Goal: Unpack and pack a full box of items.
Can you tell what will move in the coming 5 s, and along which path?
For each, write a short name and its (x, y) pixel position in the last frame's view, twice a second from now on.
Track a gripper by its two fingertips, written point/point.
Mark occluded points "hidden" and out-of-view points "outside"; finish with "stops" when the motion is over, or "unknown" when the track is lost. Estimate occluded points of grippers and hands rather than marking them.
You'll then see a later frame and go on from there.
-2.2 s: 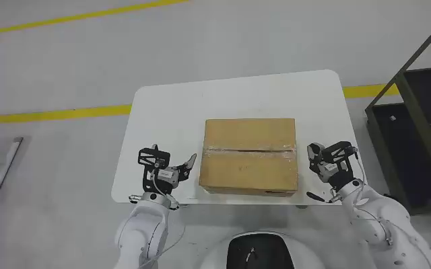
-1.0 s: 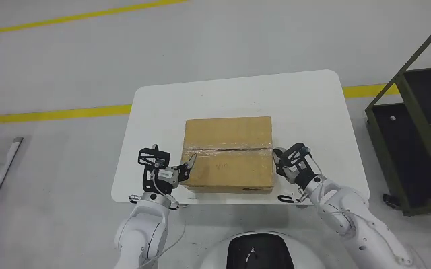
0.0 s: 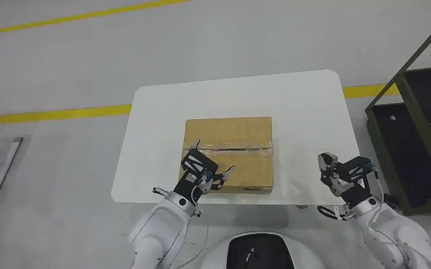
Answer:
clear tape strip: (228, 149) (228, 149) (228, 149) (228, 149) (228, 149) (228, 149) (227, 149) (226, 149) (225, 149) (204, 148) (174, 146)
robot's left gripper: (194, 139)/(236, 168) (211, 140)/(249, 174) (239, 133)/(267, 168) (236, 132)/(259, 163) (241, 138)/(248, 146) (248, 144)/(249, 146) (242, 133)/(262, 166) (248, 134)/(257, 148) (252, 141)/(252, 141) (225, 124)/(225, 124) (149, 114)/(149, 114)
robot's right gripper: (318, 155)/(318, 155) (321, 162)/(322, 162) (328, 161)/(328, 160) (323, 160)/(323, 159) (323, 160)/(323, 160) (322, 161)/(322, 161) (329, 160)/(329, 160) (329, 158)/(329, 158) (327, 157)/(327, 157) (324, 154)/(324, 154) (316, 155)/(316, 155)

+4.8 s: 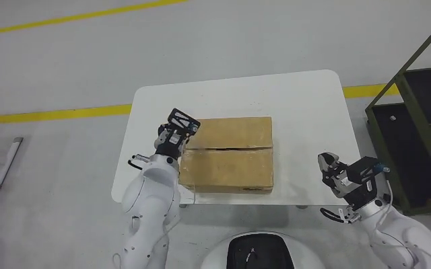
clear tape strip: (186, 147) (156, 145) (149, 143) (147, 143) (145, 140) (140, 136) (160, 132) (165, 136) (171, 140) (174, 143) (174, 143)
robot's left gripper: (179, 117)/(180, 117) (119, 115)/(119, 115) (104, 119)/(121, 122) (73, 130)/(124, 128) (71, 126)/(123, 122) (62, 122)/(117, 119) (51, 118)/(108, 114) (124, 107)/(171, 126) (210, 122)/(238, 157) (217, 118)/(238, 153) (210, 99)/(232, 132)
robot's right gripper: (318, 154)/(318, 154) (317, 156)/(317, 156) (318, 157)/(319, 157) (317, 156)/(317, 156) (286, 150)/(287, 149) (268, 154)/(268, 154) (269, 151)/(269, 151) (294, 142)/(295, 142) (314, 148)/(314, 148) (317, 150)/(317, 150) (319, 151)/(319, 151)

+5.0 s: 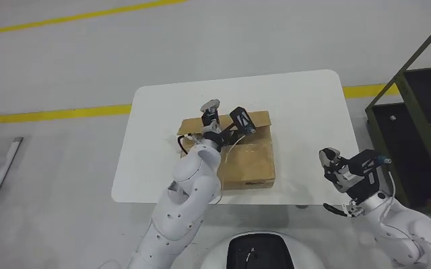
robot's left gripper: (210, 99)/(232, 132) (224, 75)/(240, 113) (223, 63)/(234, 100) (226, 63)/(234, 100) (226, 70)/(232, 105) (212, 77)/(231, 112) (187, 108)/(217, 141) (165, 128)/(203, 154) stops
robot's right gripper: (319, 151)/(319, 151) (315, 150)/(315, 150) (317, 150)/(317, 150) (317, 150)/(317, 150) (319, 151)/(319, 151) (321, 150)/(321, 150) (303, 158)/(303, 157) (301, 156)/(302, 156) (273, 139)/(278, 133) (262, 141)/(268, 135) (258, 156)/(263, 148)

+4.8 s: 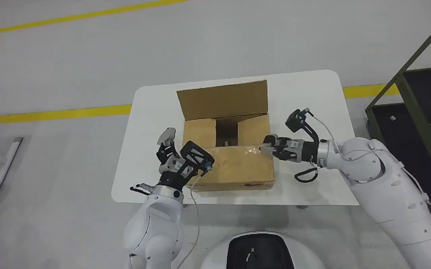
robot's left gripper: (165, 127)/(204, 154) (165, 127)/(204, 154) (161, 125)/(204, 151) (156, 114)/(202, 142) (174, 118)/(207, 150) (183, 128)/(212, 164) (184, 141)/(209, 179) (180, 142)/(207, 178) (180, 142)/(207, 178) (193, 137)/(219, 174) (201, 127)/(225, 161)
robot's right gripper: (259, 150)/(264, 143) (258, 168)/(262, 158) (252, 166)/(252, 166) (253, 168)/(253, 168) (252, 195)/(262, 158) (273, 187)/(280, 150) (271, 165)/(278, 147) (253, 182)/(253, 181) (251, 181)/(251, 181) (282, 150)/(282, 150) (291, 149)/(291, 149)

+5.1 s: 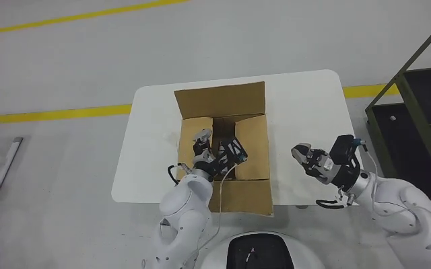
brown cardboard box: (224, 150) (224, 150) (224, 150) (227, 151) (231, 152) stops
small white spray bottle: (223, 157) (223, 157) (223, 157) (229, 158) (234, 159) (237, 160) (236, 160) (235, 161) (234, 161) (234, 161) hidden
robot's left gripper: (201, 127)/(225, 161) (198, 132)/(221, 164) (189, 136)/(212, 162) (197, 148)/(198, 148) (198, 148)/(201, 149) (151, 130)/(188, 152) (125, 126)/(159, 150) (125, 118)/(162, 140) (178, 109)/(212, 141) (235, 145)/(266, 181) (237, 147)/(271, 182)
robot's right gripper: (290, 149)/(291, 149) (282, 152)/(282, 152) (261, 155)/(261, 154) (259, 155)/(259, 155) (262, 154)/(262, 154) (258, 161)/(258, 160) (259, 161)/(259, 161) (261, 157)/(261, 157) (296, 147)/(296, 147) (307, 153)/(308, 153) (299, 157)/(300, 157)

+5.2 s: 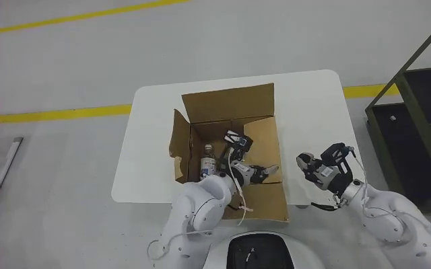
robot's left gripper: (240, 149)/(279, 169) (236, 154)/(269, 156) (242, 160)/(272, 157) (257, 156)/(287, 157) (295, 160)/(334, 183) (302, 166)/(341, 191) (298, 164)/(337, 188) (260, 136)/(297, 165) (253, 133)/(290, 162) (244, 137)/(280, 162) (205, 149)/(243, 163)
robot's right gripper: (296, 158)/(296, 158) (289, 161)/(289, 161) (281, 165)/(281, 165) (283, 159)/(289, 156) (321, 145)/(336, 141) (331, 132)/(342, 128) (315, 136)/(321, 134) (315, 135)/(315, 135) (313, 136)/(318, 134) (311, 137)/(312, 137) (310, 138)/(310, 138)

